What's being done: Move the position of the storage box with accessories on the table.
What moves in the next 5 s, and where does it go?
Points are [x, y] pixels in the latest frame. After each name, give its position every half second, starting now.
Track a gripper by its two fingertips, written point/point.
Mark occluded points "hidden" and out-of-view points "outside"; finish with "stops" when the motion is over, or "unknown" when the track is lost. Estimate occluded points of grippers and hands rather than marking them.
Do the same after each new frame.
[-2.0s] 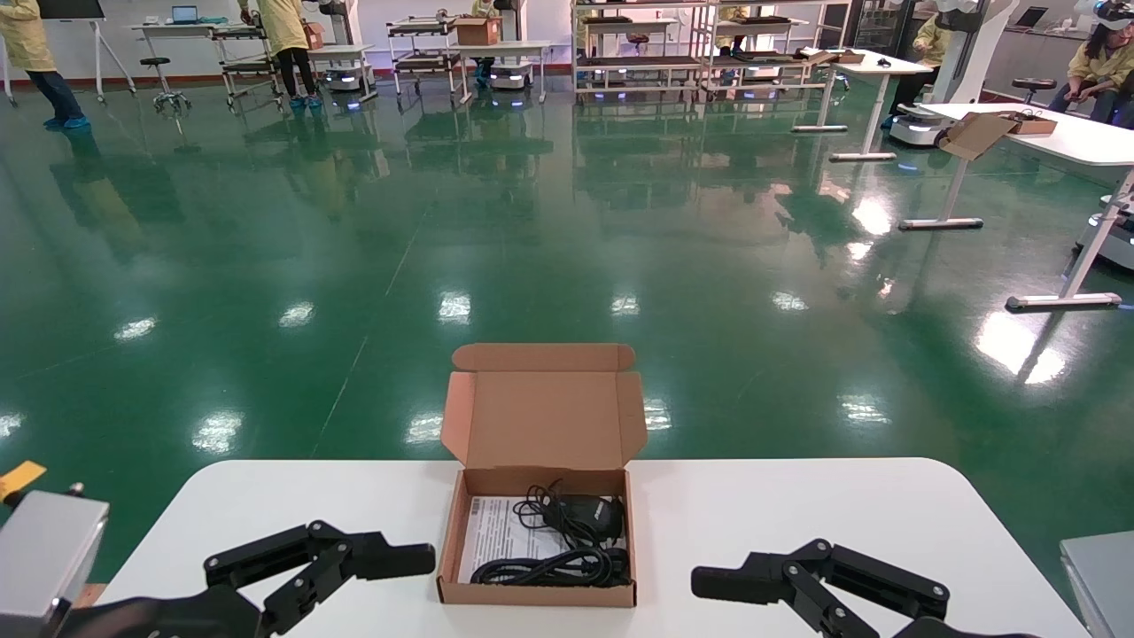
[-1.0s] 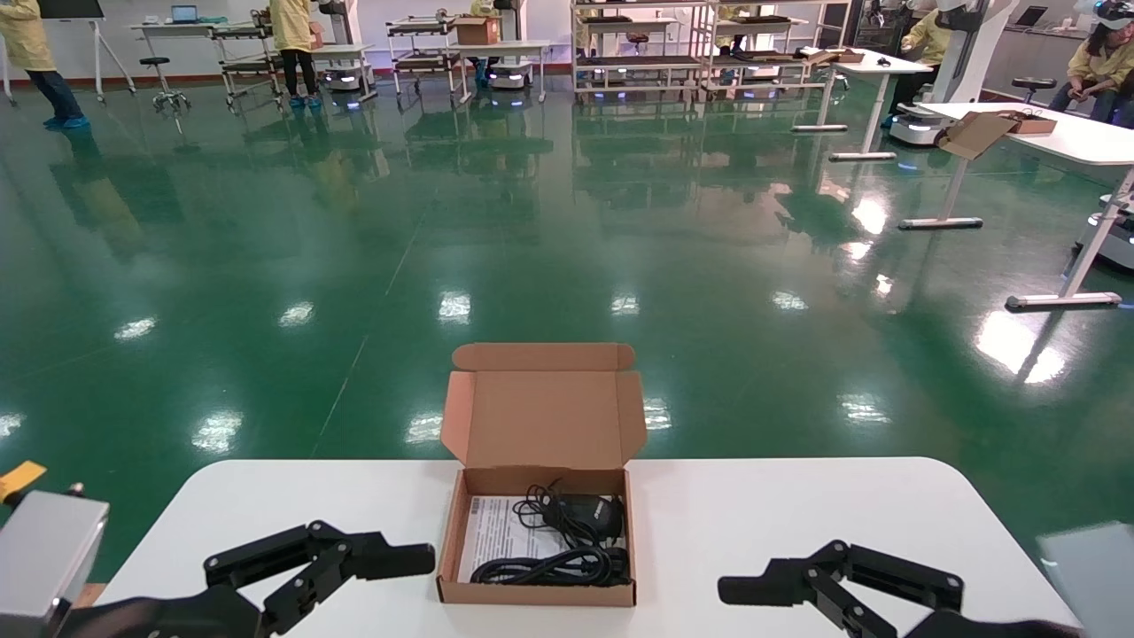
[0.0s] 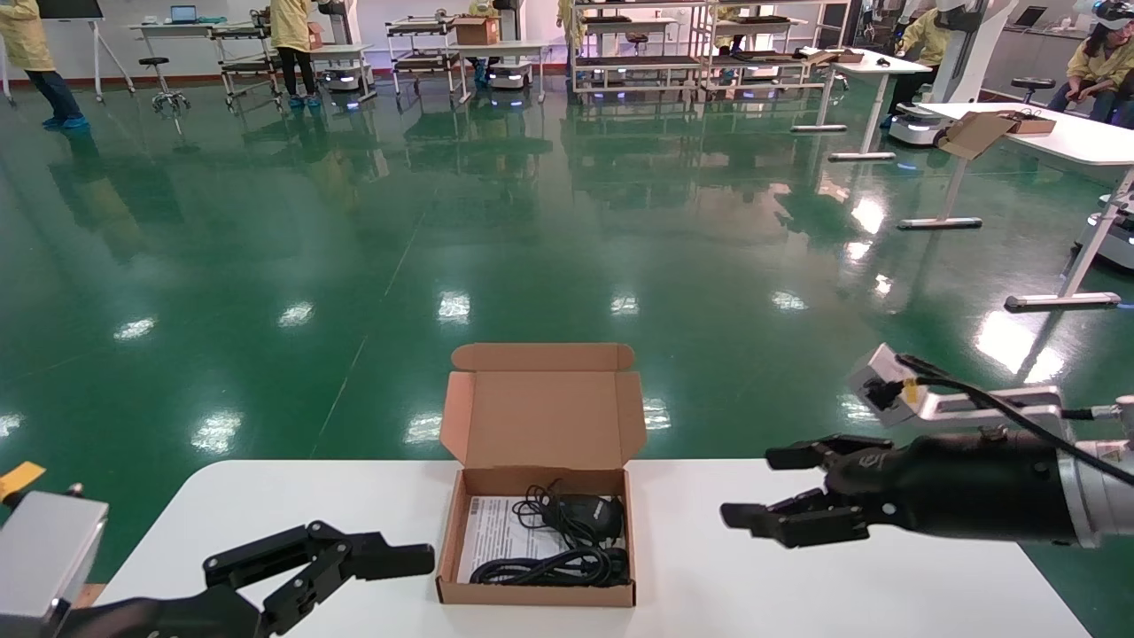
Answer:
open cardboard box with accessories: [542, 475] [542, 475] [542, 475] [542, 475] [542, 475] [542, 475] [542, 475] [541, 476] [546, 478] [562, 468] [586, 430]
robot's right gripper: [746, 517]/[780, 478] [700, 463]/[744, 460] [657, 451]/[709, 453] [632, 494]/[685, 494] [630, 530]/[684, 528] [622, 543]/[676, 538] [620, 549]/[675, 544] [621, 553]/[671, 548] [638, 555]/[672, 553] [661, 545]/[673, 544] [686, 512]/[689, 512]

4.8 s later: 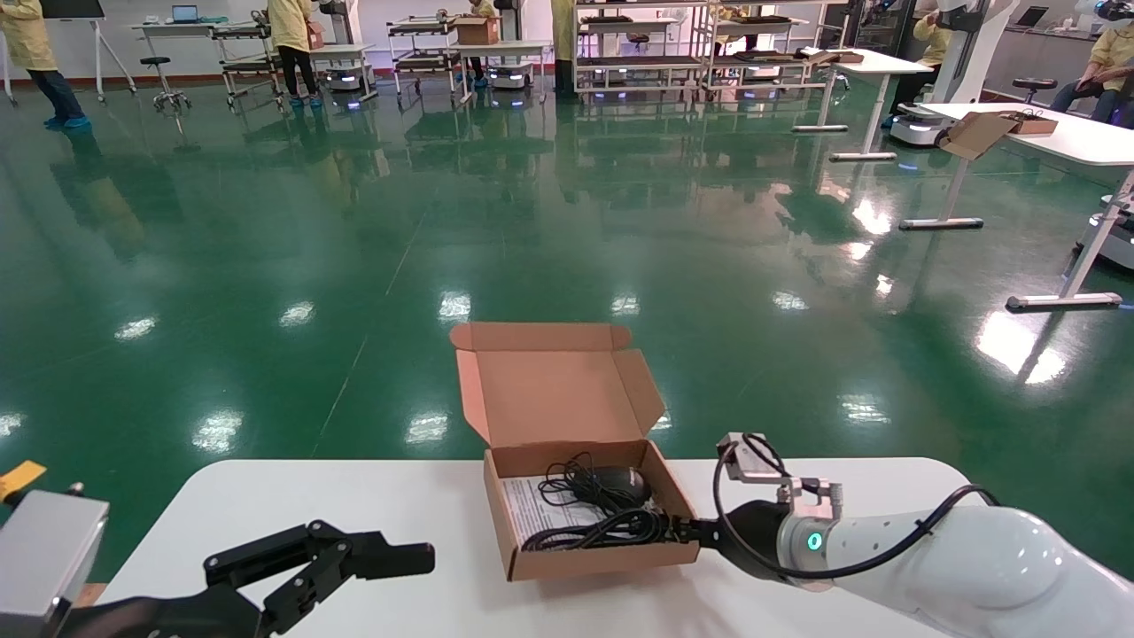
open cardboard box with accessories: [572, 448] [606, 402] [728, 330] [872, 374] [894, 423] [916, 473] [912, 492] [903, 493] stops
robot's right gripper: [674, 529]/[679, 528] [717, 477]/[720, 476] [840, 414]/[843, 414] [988, 448]/[992, 448] [1061, 526]/[1065, 526] [1075, 575]/[1079, 576] [1059, 567]/[1064, 567] [1043, 553]/[1062, 553] [1026, 515]/[1078, 518] [983, 458]/[1050, 464] [903, 395]/[952, 412]

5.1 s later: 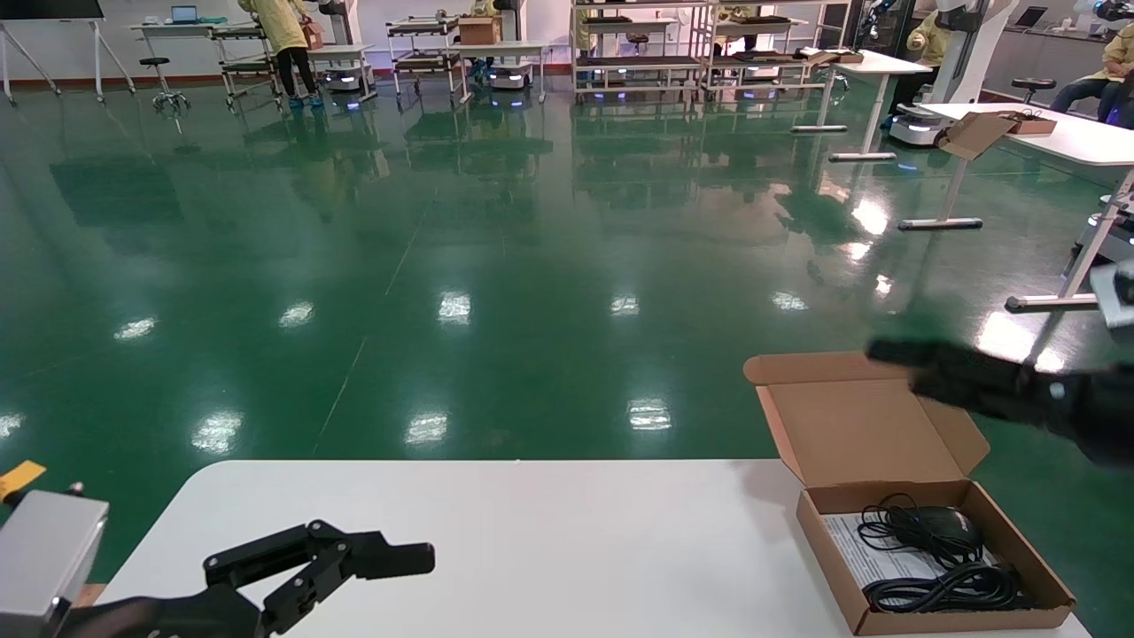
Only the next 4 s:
robot's right gripper: [890, 381]/[933, 401] [865, 366]/[900, 386] [812, 402]/[843, 401] [768, 469]/[792, 433] [737, 595]/[749, 499] outside/[715, 623] outside outside outside/[713, 636]

